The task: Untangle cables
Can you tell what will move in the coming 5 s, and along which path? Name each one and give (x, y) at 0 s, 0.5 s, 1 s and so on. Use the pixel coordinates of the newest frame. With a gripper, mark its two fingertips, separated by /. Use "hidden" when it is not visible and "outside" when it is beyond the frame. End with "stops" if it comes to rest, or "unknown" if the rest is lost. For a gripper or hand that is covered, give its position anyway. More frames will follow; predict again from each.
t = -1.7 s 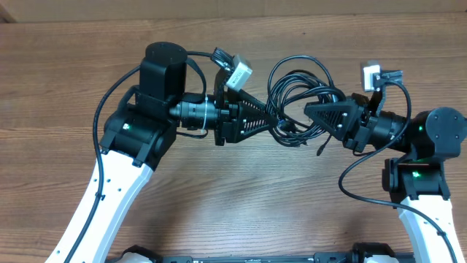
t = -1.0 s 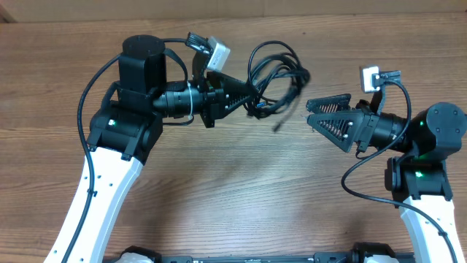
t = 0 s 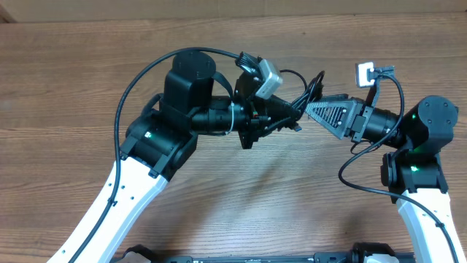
tangled black cables: (301, 101) (306, 100) (285, 96) (261, 94) (242, 90) (256, 94) (283, 103) (299, 107) (301, 109) (293, 110) (284, 109)
robot's left gripper: (298, 114)/(298, 114) (313, 127)/(313, 128) (260, 78)/(260, 78) (220, 68)/(220, 68) (203, 65)/(203, 65) (241, 77)/(241, 77) (280, 93)/(280, 93) (301, 101)/(301, 102) (318, 100)/(318, 101) (312, 73)/(312, 74) (280, 68)/(280, 68)
robot's right gripper: (306, 104)/(306, 100) (308, 96)/(308, 96) (317, 98)/(317, 98) (336, 104)/(336, 104) (351, 107)/(350, 107) (343, 112)/(339, 109) (308, 119)/(305, 115) (282, 117)/(286, 117) (280, 112)/(286, 112) (263, 126)/(266, 124) (266, 124)/(266, 124)

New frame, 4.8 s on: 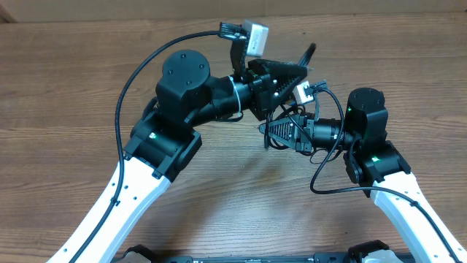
tangled black cables: (287, 110) (280, 107) (272, 105) (238, 115) (255, 111) (268, 115) (287, 122) (304, 125) (310, 126) (311, 130) (310, 132)
robot's left gripper: (303, 70)/(303, 70) (256, 78)/(256, 78) (214, 89)/(214, 89) (229, 74)/(229, 74) (240, 64)/(240, 64) (266, 76)/(266, 76) (298, 104)/(298, 104) (268, 97)/(295, 98) (265, 112)/(281, 143) (292, 132)/(292, 159) (295, 143)/(295, 144)
robot's right gripper: (262, 128)/(262, 128) (300, 110)/(300, 110) (343, 107)/(343, 107) (348, 110)/(343, 106) (347, 109)/(342, 108) (294, 108)/(298, 109) (288, 99)/(292, 100) (288, 103)/(288, 103) (294, 107)/(294, 107) (292, 111)/(292, 111) (290, 115)/(290, 115)

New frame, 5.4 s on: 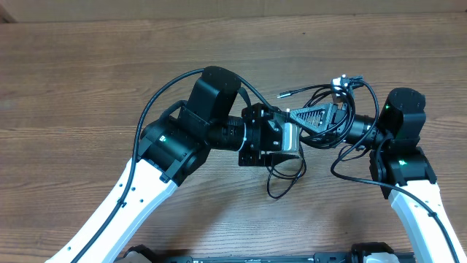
tangled black cables: (310, 132) (308, 134) (305, 136) (298, 134) (276, 125) (262, 125) (263, 128) (266, 124) (260, 118) (259, 114) (276, 124)
robot's left gripper: (298, 129)/(297, 156) (300, 135)/(299, 151) (301, 141)/(301, 142) (285, 129)/(285, 130) (265, 92)/(265, 92) (246, 110)/(246, 110) (257, 123)/(257, 123) (265, 111)/(266, 111) (266, 91)/(266, 91) (246, 80)/(246, 80) (207, 83)/(227, 89)
robot's right gripper: (290, 115)/(290, 115) (286, 119)/(286, 119) (286, 117)/(286, 117) (284, 108)/(286, 121) (284, 109)/(286, 123) (285, 103)/(286, 117) (286, 104)/(286, 112) (290, 103)/(290, 104) (287, 108)/(287, 108) (287, 109)/(287, 109) (302, 104)/(302, 104)

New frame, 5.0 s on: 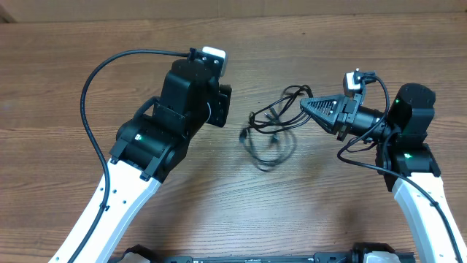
tangled black cables: (276, 124) (301, 129) (301, 129) (301, 129) (300, 130) (303, 131) (294, 119) (287, 108) (287, 119) (283, 131) (279, 142)
robot's left gripper: (207, 83)/(227, 89) (237, 103)/(249, 112) (263, 108)/(278, 138) (285, 117)/(292, 158) (274, 107)/(286, 145) (287, 122)/(287, 122) (274, 103)/(274, 103) (282, 86)/(282, 86) (303, 102)/(303, 102) (304, 102)/(307, 110) (256, 98)/(275, 118)
robot's right gripper: (302, 104)/(302, 104) (305, 99)/(305, 99) (306, 96)/(306, 96) (306, 95)/(306, 95) (305, 99)/(305, 99) (305, 100)/(304, 103) (308, 95)/(304, 102) (307, 99)/(303, 107) (304, 107)/(306, 119) (312, 118)/(321, 132) (313, 117)/(323, 133)

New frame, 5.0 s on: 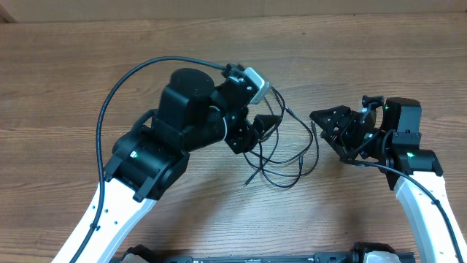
tangled black cables: (279, 142) (275, 139) (273, 136) (272, 134) (270, 134) (279, 130) (289, 130) (270, 133) (229, 135) stops
robot's left gripper: (256, 98)/(275, 118) (233, 112)/(263, 134) (213, 113)/(245, 125) (211, 128)/(243, 129) (218, 132)/(232, 130) (233, 127)/(233, 127) (297, 104)/(297, 104) (271, 49)/(271, 49) (148, 19)/(187, 27) (166, 73)/(207, 75) (185, 97)/(221, 99)
robot's right gripper: (313, 117)/(323, 133) (311, 114)/(325, 136) (311, 115)/(326, 137) (312, 115)/(327, 137) (312, 115)/(327, 137) (311, 116)/(327, 138) (310, 121)/(327, 140) (314, 129)/(335, 148) (317, 130)/(338, 150) stops

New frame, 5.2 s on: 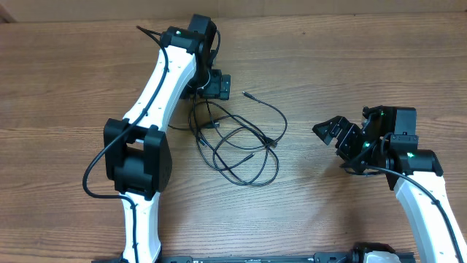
tangled black cables: (226, 137) (226, 137) (229, 137) (229, 131) (230, 132) (231, 130) (225, 115) (215, 106) (213, 106) (216, 110) (217, 114)
robot's left gripper: (191, 97)/(224, 97) (190, 95)/(216, 95) (206, 101)/(206, 101) (202, 67)/(203, 67) (207, 80)/(235, 87) (226, 97)/(227, 97) outside outside outside (277, 9)/(277, 9) outside
robot's right gripper: (316, 131)/(339, 151) (316, 131)/(339, 151) (316, 133)/(339, 152) (316, 134)/(339, 153) (316, 134)/(339, 154) (317, 134)/(340, 154) (317, 134)/(340, 154) (316, 134)/(339, 153) (265, 137)/(286, 130) (241, 137)/(265, 133) (253, 136)/(280, 138)

